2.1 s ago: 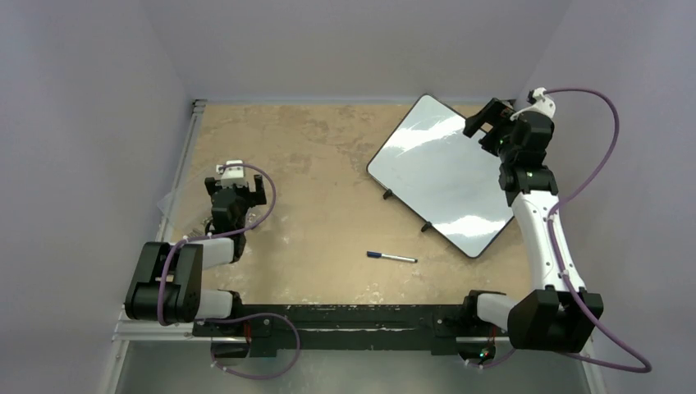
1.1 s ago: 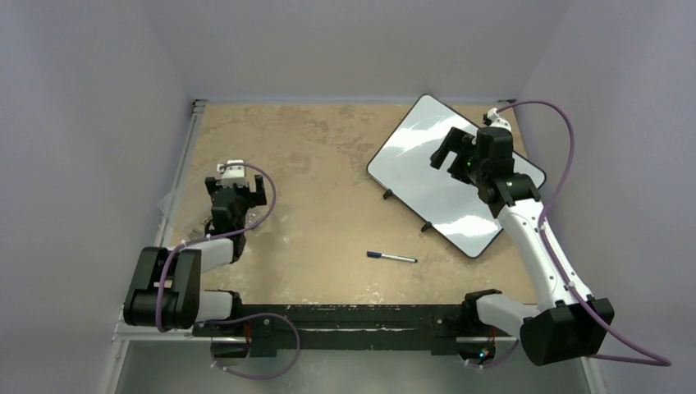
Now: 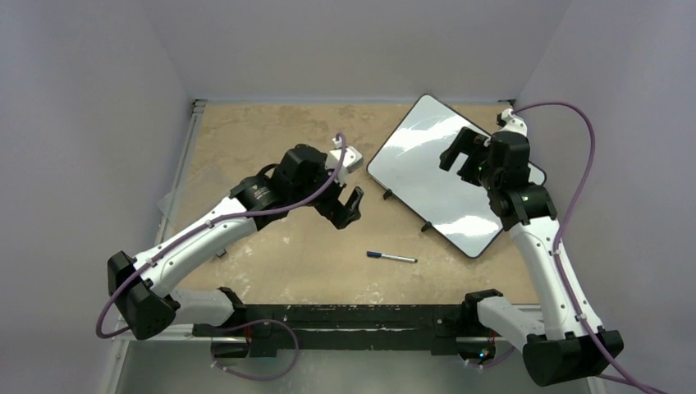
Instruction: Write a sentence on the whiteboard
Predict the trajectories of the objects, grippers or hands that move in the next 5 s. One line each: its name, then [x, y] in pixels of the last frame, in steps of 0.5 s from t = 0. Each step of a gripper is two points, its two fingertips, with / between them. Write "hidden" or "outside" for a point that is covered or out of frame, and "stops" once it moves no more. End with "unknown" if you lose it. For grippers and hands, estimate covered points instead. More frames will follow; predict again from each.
white marker pen: [394, 258] [394, 258] [394, 258] [394, 258] [392, 259] [394, 251] [396, 234] [391, 209] [396, 204] [403, 204] [408, 205]
blue marker cap: [374, 255] [374, 255] hidden hidden hidden hidden [378, 241] [375, 218] [377, 212] hidden hidden
robot's left gripper: [337, 190]/[359, 214] [365, 230]/[370, 256] [376, 240]/[379, 263] [385, 250]/[386, 264] [389, 257]/[389, 259] [386, 261]/[387, 262] [384, 239]/[385, 240] [381, 213]/[382, 214] [387, 209]/[388, 210] [395, 210]/[396, 212] [403, 209]/[403, 210]
robot's right gripper: [443, 154]/[476, 167] [448, 155]/[481, 169] [447, 166]/[479, 179] [447, 167]/[479, 179] [445, 166]/[477, 179] [441, 160]/[472, 171] [429, 162]/[454, 167] [410, 187]/[425, 184] [404, 198]/[410, 195] [402, 201]/[406, 199] [403, 202]/[404, 201]

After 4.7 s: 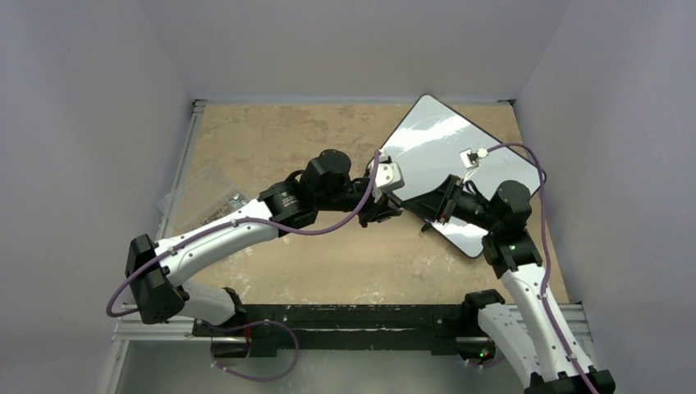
white marker pen: [407, 205] [408, 205] [404, 203] [407, 205] [408, 205] [411, 199] [415, 193] [414, 195] [413, 197] [416, 198] [419, 199]
robot's left gripper: [401, 210]/[402, 211] [397, 195]/[405, 221] [379, 197]/[387, 225] [392, 210]/[394, 226] [397, 213]/[397, 215] [396, 198]/[397, 200] [394, 197]/[395, 200] [396, 196]/[397, 199] [399, 202]/[400, 204] stops

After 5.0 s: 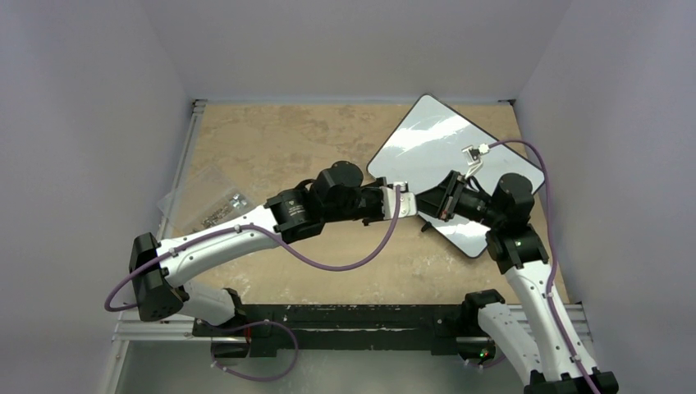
white marker pen: [419, 199] [420, 200] [421, 201] [422, 202] [422, 201] [421, 200] [419, 200] [425, 198] [443, 192] [460, 185] [478, 173]
robot's left gripper: [402, 201]/[403, 204] [402, 204]/[403, 206] [402, 204]/[402, 206] [400, 194]/[404, 216] [391, 194]/[394, 206] [395, 203]/[395, 206] [392, 204]/[392, 208] [362, 204]/[363, 207] [355, 237]/[357, 239] [360, 246]/[363, 250] [370, 222]/[382, 239]
robot's right gripper: [404, 200]/[406, 200] [404, 201]/[406, 201] [404, 201]/[405, 201] [405, 201]/[406, 201] [408, 201]/[408, 201] [409, 199]/[410, 199] [409, 203]/[410, 203] [416, 197]/[418, 197] [437, 189]/[439, 189] [456, 177]/[459, 178] [477, 168]/[480, 169]

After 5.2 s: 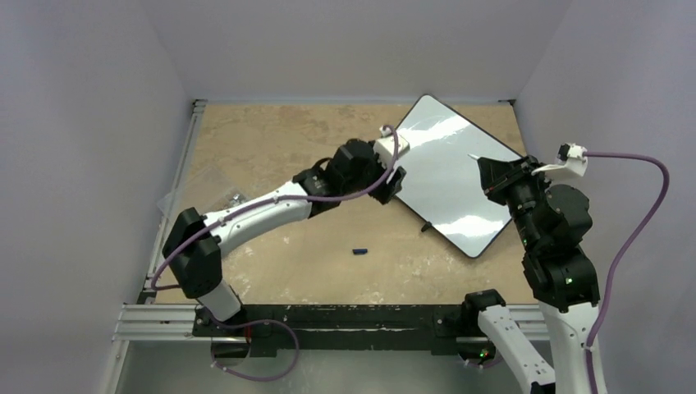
black-framed whiteboard: [455, 174] [455, 174] [455, 174] [455, 174] [454, 174] [451, 173] [442, 173] [422, 174] [421, 173] [427, 171] [435, 170]
white marker pen: [487, 164] [484, 164] [476, 164] [472, 162] [473, 165] [474, 169] [475, 171] [469, 172] [466, 174] [464, 175] [461, 177]
robot's left gripper: [385, 172]/[400, 187] [374, 126]/[384, 133] [378, 131]/[385, 132] [380, 140]/[387, 137] [388, 152]/[393, 150] [380, 171]/[382, 170] [375, 180]/[376, 180] [352, 198]/[353, 198] [345, 196]/[347, 197] [356, 188]/[357, 189] [365, 182]/[367, 183]
robot's right gripper: [483, 157]/[486, 159] [480, 158]/[482, 159] [470, 158]/[473, 159] [468, 157]/[470, 158] [469, 159]/[472, 160] [472, 164]/[474, 164] [475, 166]/[477, 166] [465, 169]/[468, 169] [464, 169]/[466, 169] stops

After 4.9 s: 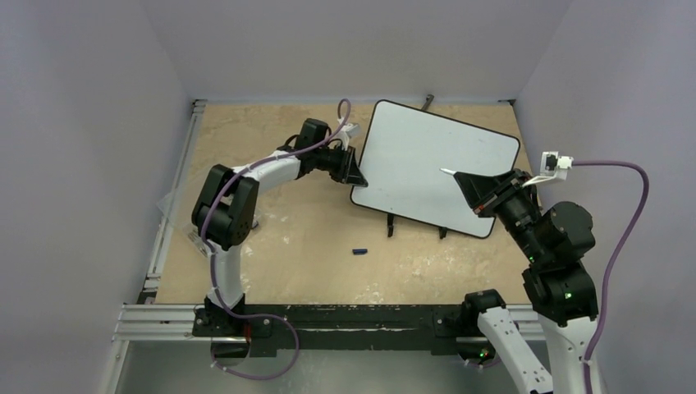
black-framed whiteboard: [434, 170] [440, 173] [428, 171] [418, 169] [410, 167] [401, 165] [397, 164] [393, 166] stops
white marker pen: [461, 176] [457, 178] [455, 180] [454, 181] [452, 182] stops
robot's left gripper: [363, 181]/[365, 182] [363, 196]/[366, 199] [351, 200]/[355, 202] [344, 208]/[348, 210] [342, 219]/[346, 221] [344, 217]/[349, 219] [342, 218]/[349, 220] [331, 231]/[340, 235] [326, 236]/[336, 240] [321, 208]/[340, 219] [327, 114]/[349, 124]
robot's right gripper: [459, 171]/[461, 171] [454, 173]/[457, 173] [452, 176]/[454, 176] [451, 175]/[453, 176] [448, 178]/[450, 179] stops

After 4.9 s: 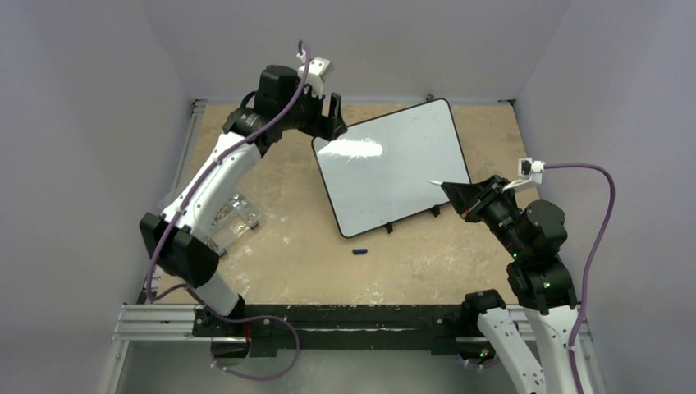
robot's left gripper: [324, 119]/[347, 129] [337, 116]/[351, 119] [341, 123]/[349, 122] [344, 127]/[351, 126] [351, 138]/[356, 137] [353, 143]/[358, 142] [353, 144]/[358, 144] [353, 143]/[360, 143] [353, 142]/[358, 142] stops

